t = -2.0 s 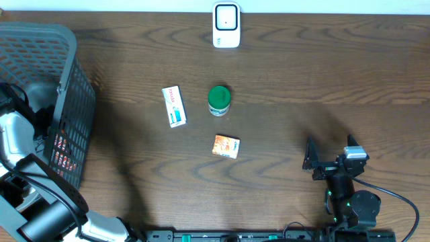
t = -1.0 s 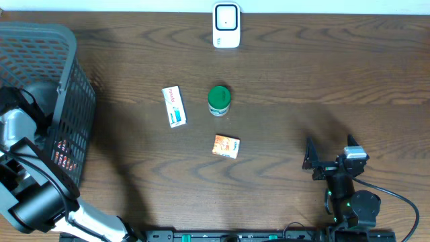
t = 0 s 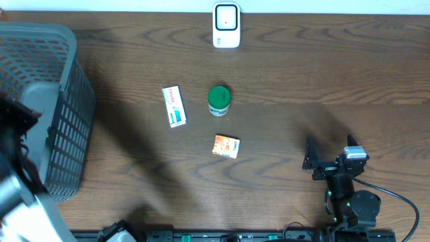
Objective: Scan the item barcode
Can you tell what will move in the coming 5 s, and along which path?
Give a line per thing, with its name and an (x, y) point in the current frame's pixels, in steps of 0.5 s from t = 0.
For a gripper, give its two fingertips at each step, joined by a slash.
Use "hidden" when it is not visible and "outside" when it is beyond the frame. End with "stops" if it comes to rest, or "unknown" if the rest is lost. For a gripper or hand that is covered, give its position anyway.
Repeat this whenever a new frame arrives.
orange-red Top candy bar: (7, 101) (97, 122) (148, 135) (208, 134) (253, 140) (278, 146) (276, 157) (276, 161) (276, 164) stops
robot's left gripper: (0, 104)/(10, 96) (98, 115)/(107, 114) (147, 130)/(153, 130) (205, 127)/(211, 128) (258, 133)/(262, 135) (279, 141)/(281, 145) (278, 153)/(278, 157) (259, 128)/(256, 140) (248, 106)/(261, 120) (190, 88)/(226, 110) (57, 49)/(117, 46)
robot's right gripper: (310, 137)/(346, 135) (310, 137)/(346, 135) (310, 137)/(346, 135) (310, 137)/(346, 135) (310, 137)/(346, 135) (310, 137)/(346, 135) (310, 137)/(346, 135) (310, 137)/(346, 135) (310, 137)/(346, 135) (322, 135)/(359, 138) (315, 136)/(348, 138)

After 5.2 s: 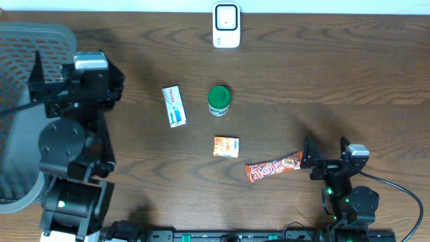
robot's left gripper: (44, 53)/(98, 52) (22, 95)/(88, 95) (17, 143)/(93, 145) outside/(85, 212) outside outside/(76, 211) (75, 129)/(127, 130) (102, 125)/(142, 127) (109, 128)/(146, 131) (112, 132)/(148, 134) (112, 132)/(148, 134)
robot's right gripper: (308, 137)/(340, 137) (306, 138)/(336, 135) (302, 155)/(332, 147) (290, 175)/(317, 170) (298, 161)/(328, 150) (310, 119)/(348, 103) (338, 74)/(392, 54) (326, 54)/(374, 37) (263, 131)/(291, 97) (269, 170)/(284, 138) (250, 111)/(280, 82)

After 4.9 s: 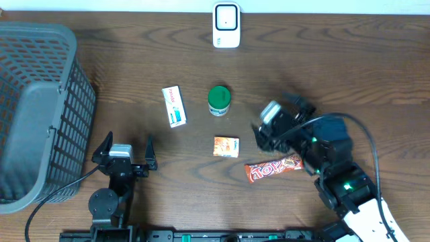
orange-red Top candy bar: (275, 166) (275, 166) (275, 166) (275, 166) (277, 173) (272, 183) (256, 179) (245, 155) (247, 143) stops
robot's right gripper: (253, 122)/(278, 91) (249, 118)/(281, 103) (248, 174)/(272, 153) (252, 182)/(270, 165) (257, 175)/(266, 166) (257, 173)/(260, 169) (235, 182)/(237, 178) (234, 144)/(235, 141) (239, 130)/(239, 127) (258, 116)/(261, 110) (257, 109)/(264, 102)

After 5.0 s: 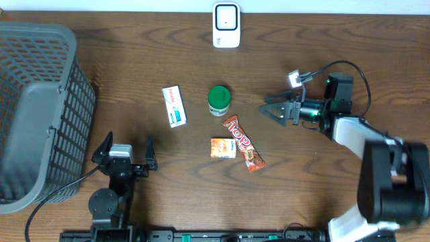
orange-red Top candy bar: (244, 143) (244, 143) (244, 143) (244, 143) (241, 145) (237, 161) (246, 154) (242, 153) (239, 153) stops
small orange box: (223, 148) (223, 148) (223, 148) (223, 148) (221, 149) (212, 157) stops
robot's right gripper: (259, 108)/(264, 101) (242, 149)/(268, 131) (240, 164)/(260, 148) (245, 162)/(256, 152) (251, 156)/(252, 156) (242, 176)/(242, 176) (251, 166)/(251, 166) (265, 158)/(267, 160) (259, 158)/(276, 162) (250, 171)/(273, 157) (243, 189)/(266, 165)

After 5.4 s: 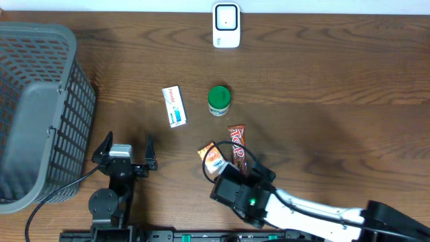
orange-red Top candy bar: (239, 153) (239, 153) (239, 153) (243, 155) (247, 156) (242, 167) (235, 179) (226, 192) (224, 194) (224, 194) (229, 188)
robot's right gripper: (242, 195)/(259, 169) (238, 190)/(248, 170) (235, 182)/(243, 165) (246, 171)/(246, 169) (248, 183)/(248, 183) (234, 174)/(234, 174) (247, 155)/(247, 155) (253, 146)/(277, 139) (235, 166)/(264, 174) (228, 180)/(248, 193) (231, 188)/(234, 190)

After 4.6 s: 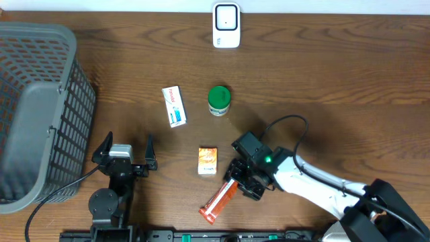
orange-red Top candy bar: (224, 194) (230, 187) (237, 180) (246, 179) (253, 145) (256, 84) (247, 34) hidden hidden hidden hidden
robot's right gripper: (225, 181)/(243, 193) (233, 188)/(233, 188) (237, 179)/(237, 179) (253, 170)/(253, 170) (255, 149)/(255, 149) (261, 78)/(261, 78) (242, 5)/(242, 5) outside (222, 5)/(222, 5) (223, 4)/(223, 4) outside

